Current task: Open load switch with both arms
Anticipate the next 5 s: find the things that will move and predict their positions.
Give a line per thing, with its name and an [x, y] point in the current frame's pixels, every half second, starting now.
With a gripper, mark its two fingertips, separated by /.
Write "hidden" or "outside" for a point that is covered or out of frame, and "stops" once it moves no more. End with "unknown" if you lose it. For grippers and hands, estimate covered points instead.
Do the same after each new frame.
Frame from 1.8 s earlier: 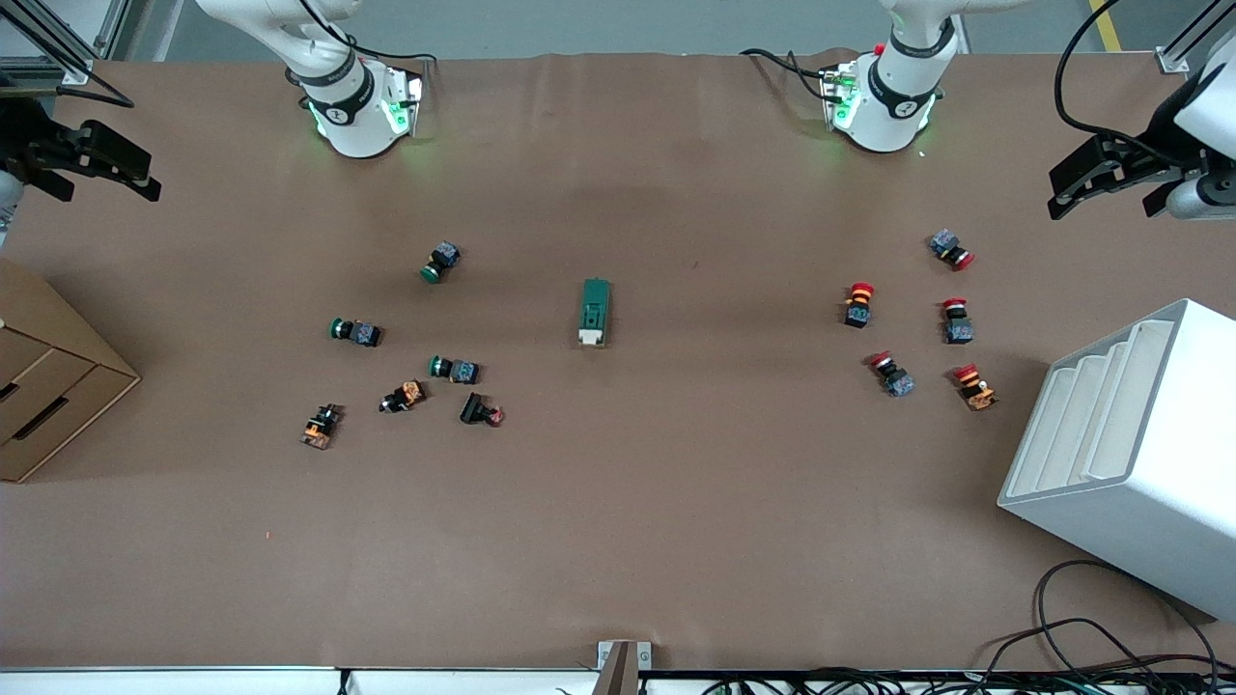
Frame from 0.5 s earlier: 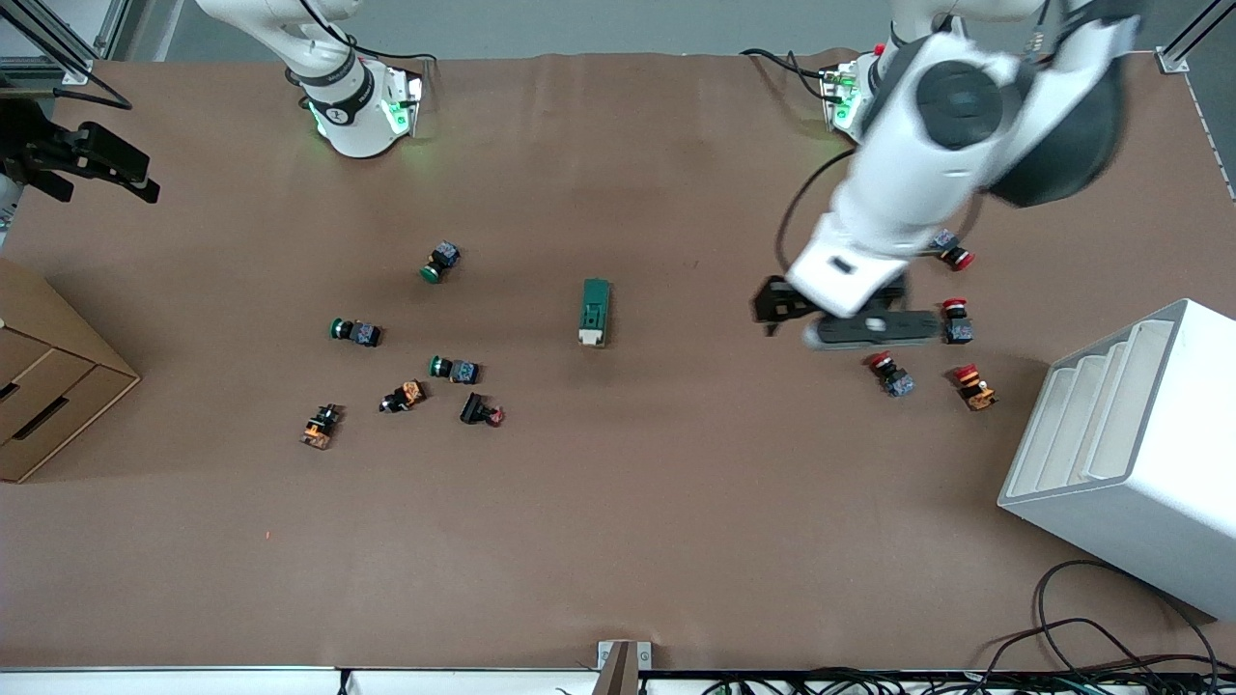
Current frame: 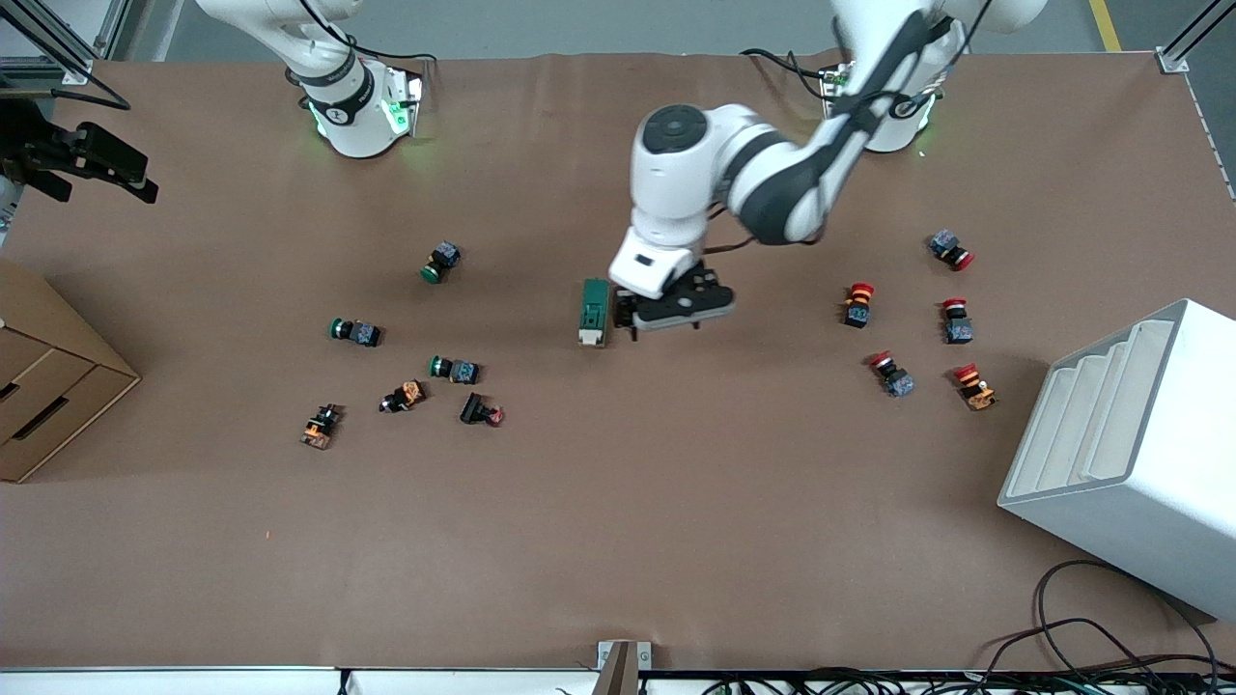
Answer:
robot's left gripper: [635, 337]/[691, 326] [577, 314]/[627, 308] [569, 295]/[616, 294] [577, 285]/[621, 285] [575, 278]/[620, 279] stops
robot's right gripper: [73, 195]/[153, 196] [74, 206]/[154, 208] [115, 280]/[186, 283] [181, 299]/[249, 311] [357, 317]/[411, 347] [489, 321]/[521, 365] [558, 327]/[573, 376] [578, 311]/[592, 358] [576, 293]/[590, 340] [573, 279]/[588, 327] [576, 268]/[593, 315]

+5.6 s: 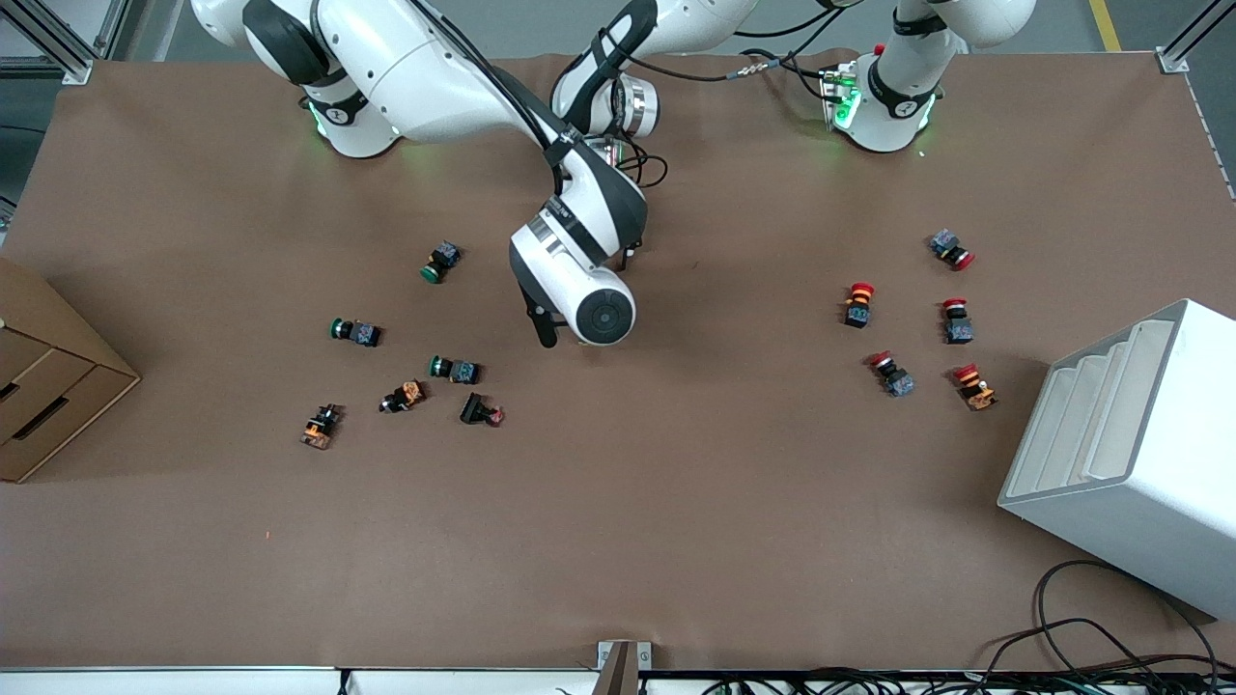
robot's left gripper: [578, 271]/[623, 271] [577, 271]/[623, 271] [577, 271]/[623, 271] [577, 271]/[623, 271] [577, 271]/[623, 271] [577, 271]/[623, 271] [584, 272]/[630, 266] [561, 266]/[612, 254] [626, 353]/[674, 322] [773, 411]/[826, 367] [915, 384]/[983, 353]
robot's right gripper: [572, 249]/[589, 296] [577, 240]/[594, 287] [576, 242]/[594, 288] [577, 242]/[594, 288] [577, 244]/[594, 289] [570, 256]/[588, 302] [490, 306]/[526, 348] [341, 350]/[402, 370] [161, 357]/[232, 359] [70, 341]/[146, 337] [54, 327]/[132, 322]

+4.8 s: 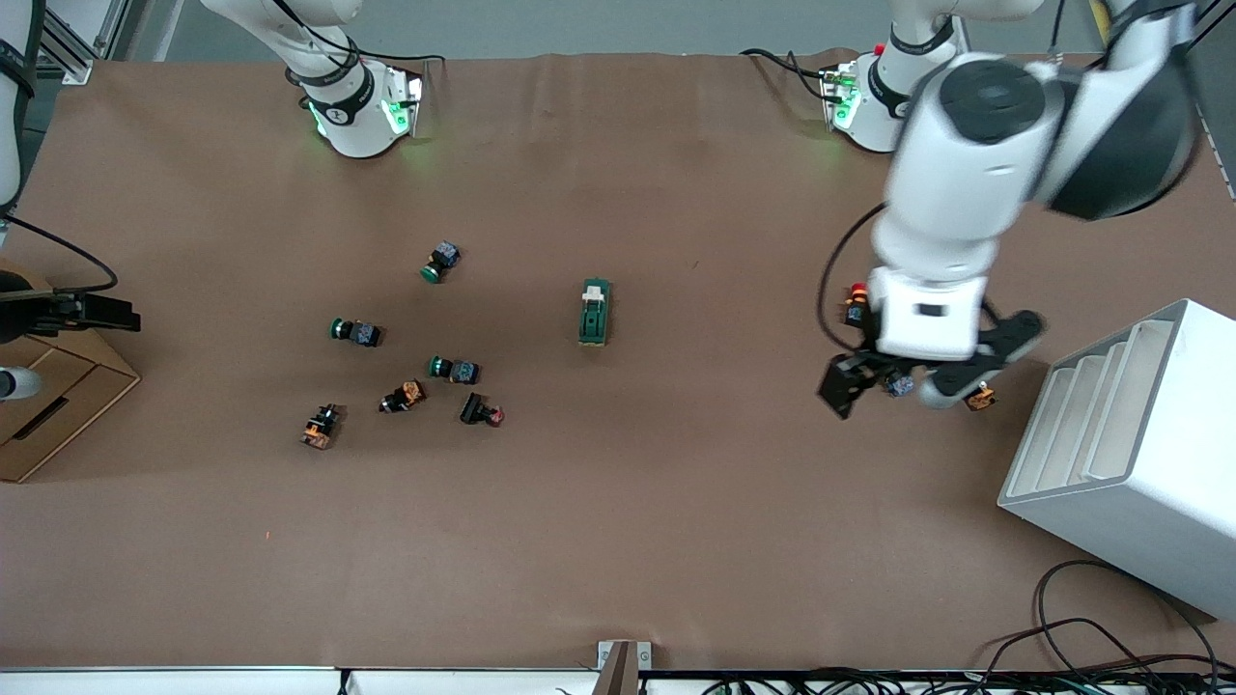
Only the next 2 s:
robot's left gripper: [842, 413]/[901, 373] [1009, 325]/[1090, 305] [1093, 226]/[1185, 217] [1098, 185]/[1191, 179] [1089, 187]/[1180, 183]
robot's right gripper: [59, 329]/[136, 324] [63, 321]/[140, 315] [77, 301]/[155, 296] [75, 283]/[155, 279] [71, 256]/[150, 254]

